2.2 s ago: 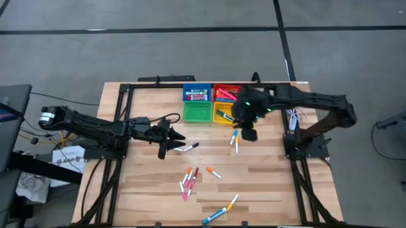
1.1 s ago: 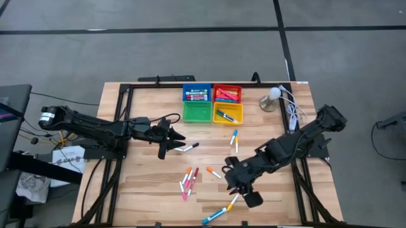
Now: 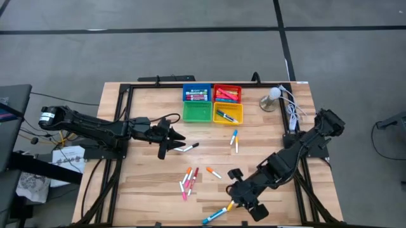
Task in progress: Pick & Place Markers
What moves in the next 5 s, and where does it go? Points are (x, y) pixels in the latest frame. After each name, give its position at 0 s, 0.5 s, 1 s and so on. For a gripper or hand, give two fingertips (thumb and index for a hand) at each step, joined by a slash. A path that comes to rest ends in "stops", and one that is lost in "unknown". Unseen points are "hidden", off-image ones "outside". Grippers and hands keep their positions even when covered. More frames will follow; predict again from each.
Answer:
thick blue marker: (214, 216) (214, 216) (214, 216) (214, 216) (213, 214) (210, 210) (206, 202) (206, 193) (207, 160) (205, 117) (199, 90)
robot's left gripper: (186, 139)/(186, 145) (186, 139)/(186, 145) (186, 139)/(186, 144) (187, 139)/(186, 144) (187, 139)/(186, 144) (187, 138)/(186, 144) (187, 138)/(186, 144) (187, 138)/(186, 143) (187, 135)/(186, 140) (187, 126)/(187, 131) (187, 125)/(187, 130)
robot's right gripper: (237, 207)/(233, 201) (228, 217)/(223, 208) (223, 220)/(219, 212) (221, 218)/(218, 210) (222, 214)/(219, 206) (215, 204)/(214, 201) (212, 204)/(212, 201) (214, 194)/(213, 191) (216, 164)/(216, 160) (213, 115)/(213, 112) (201, 91)/(201, 89)

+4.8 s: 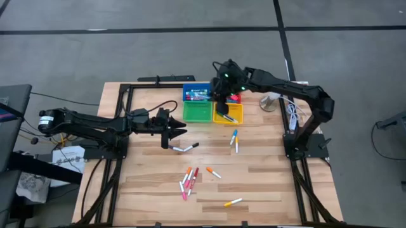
thick blue marker: (203, 96) (195, 83) (200, 89) (202, 92) (201, 93) (199, 95) stops
human hand: outside (219, 217)/(228, 225) (221, 216)/(228, 224) (222, 213)/(227, 222) (221, 211)/(227, 220) (220, 208)/(226, 218) (220, 210)/(225, 220) (219, 214)/(224, 222) outside outside outside
robot's left gripper: (187, 126)/(187, 131) (187, 125)/(187, 130) (187, 125)/(187, 130) (187, 125)/(187, 130) (187, 125)/(187, 130) (187, 124)/(187, 130) (187, 124)/(187, 129) (187, 124)/(187, 130) (187, 126)/(187, 131) (187, 135)/(186, 141) (187, 139)/(186, 145)
robot's right gripper: (208, 100)/(208, 97) (198, 86)/(198, 83) (204, 94)/(204, 91) (202, 94)/(202, 91) (202, 94)/(202, 92) (202, 94)/(202, 90) (201, 92)/(201, 86) (200, 94)/(200, 90) (210, 110)/(209, 106) (219, 115)/(219, 111) (228, 117)/(228, 113)

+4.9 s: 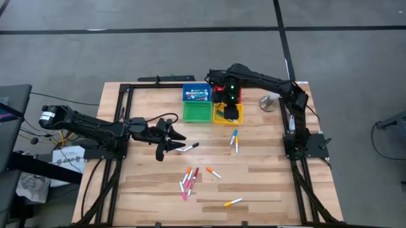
robot's left gripper: (187, 139)/(186, 145) (186, 140)/(185, 146) (186, 141)/(184, 147) (185, 147)/(182, 153) (181, 160)/(177, 165) (174, 166)/(169, 171) (164, 166)/(159, 171) (155, 166)/(148, 171) stops
robot's right gripper: (229, 116)/(229, 112) (228, 133)/(227, 128) (233, 151)/(232, 145) (225, 166)/(224, 161) (215, 165)/(213, 160) (212, 169)/(209, 164) (201, 179)/(198, 175) (200, 178)/(196, 173) (199, 178)/(196, 174) (197, 178)/(194, 174) (196, 175)/(193, 171)

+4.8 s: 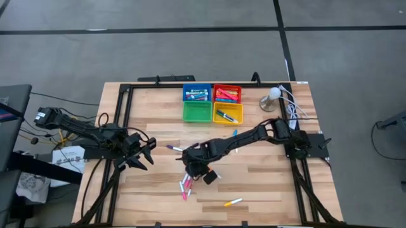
long dark red marker: (193, 182) (192, 181) (191, 180) (193, 179) (198, 175) (202, 170) (202, 152) (208, 115) (221, 99) (225, 106) (228, 113)
robot's right gripper: (195, 174)/(192, 170) (198, 178)/(195, 174) (199, 175)/(196, 172) (200, 173)/(199, 171) (205, 171)/(203, 170) (210, 170)/(209, 168) (210, 151)/(209, 149) (213, 115)/(213, 114) (227, 101)/(228, 100) (235, 112)/(236, 111) (232, 114)/(232, 113)

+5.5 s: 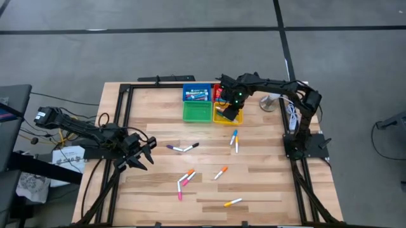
robot's right gripper: (232, 114)/(233, 112) (232, 115)/(234, 112) (237, 126)/(238, 122) (238, 157)/(237, 151) (234, 172)/(233, 167) (227, 178)/(224, 174) (223, 176)/(220, 172) (223, 179)/(220, 175) (222, 176)/(219, 172) (221, 174)/(220, 172) (219, 171)/(218, 170)

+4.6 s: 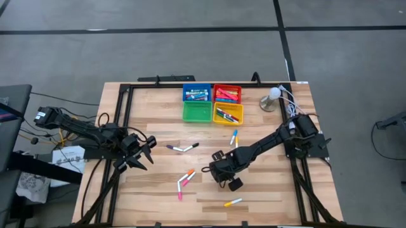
white marker with orange cap: hidden (221, 171) (216, 167) (208, 156) (203, 140) (200, 124) (197, 108) (197, 109) (197, 113) stops
robot's right gripper: (220, 173)/(220, 171) (218, 171)/(218, 169) (218, 171)/(217, 170) (208, 158)/(207, 157) (198, 133)/(198, 131) (193, 101)/(193, 99) (194, 101)/(195, 100) (196, 112)/(196, 110) (196, 115)/(196, 113) (196, 116)/(196, 113) (185, 107)/(185, 104)

